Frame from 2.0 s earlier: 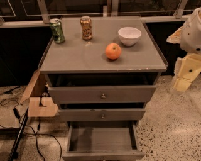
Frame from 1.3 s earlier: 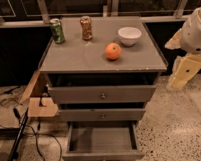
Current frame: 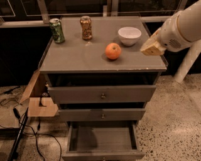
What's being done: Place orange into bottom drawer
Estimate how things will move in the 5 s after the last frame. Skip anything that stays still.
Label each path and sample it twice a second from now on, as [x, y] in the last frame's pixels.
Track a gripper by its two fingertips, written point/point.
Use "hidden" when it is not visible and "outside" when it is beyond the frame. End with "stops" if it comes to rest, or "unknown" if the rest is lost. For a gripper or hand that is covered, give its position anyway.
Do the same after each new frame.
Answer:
robot gripper: [142, 51]/[141, 49] [132, 47]/[132, 45] [131, 47]/[131, 45] [127, 48]/[128, 45] [122, 50]/[124, 42] [117, 59]/[131, 33] [113, 63]/[132, 31] [111, 61]/[128, 35] [109, 60]/[125, 37] [106, 60]/[122, 38] [104, 60]/[117, 40]

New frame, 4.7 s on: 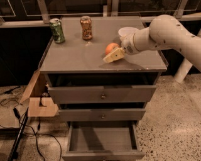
orange fruit: [113, 51] [113, 51] [112, 51] [111, 52] [112, 51] [114, 50] [122, 50] [128, 58] [129, 68] [128, 83] [126, 97]
robot gripper: [105, 60]/[121, 38] [104, 60]/[115, 41] [104, 59]/[112, 44] [105, 58]/[110, 46] [105, 58]/[109, 46] [108, 58]/[112, 45] [115, 59]/[120, 43] [122, 67]/[126, 50] [123, 78]/[127, 59] [122, 93]/[126, 74] [121, 106]/[124, 89]

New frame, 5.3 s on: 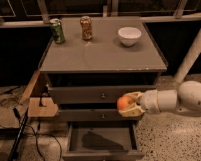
orange fruit: [126, 104] [121, 119] [114, 134] [112, 138] [112, 138] [111, 136] [110, 136] [108, 136] [107, 135] stops
robot gripper: [121, 113]/[124, 96] [117, 127]/[120, 111] [111, 142]/[113, 127] [109, 145]/[111, 131] [109, 145]/[111, 131] [108, 143]/[110, 130] [107, 143]/[109, 130] [105, 142]/[107, 129] [104, 142]/[106, 129] stops

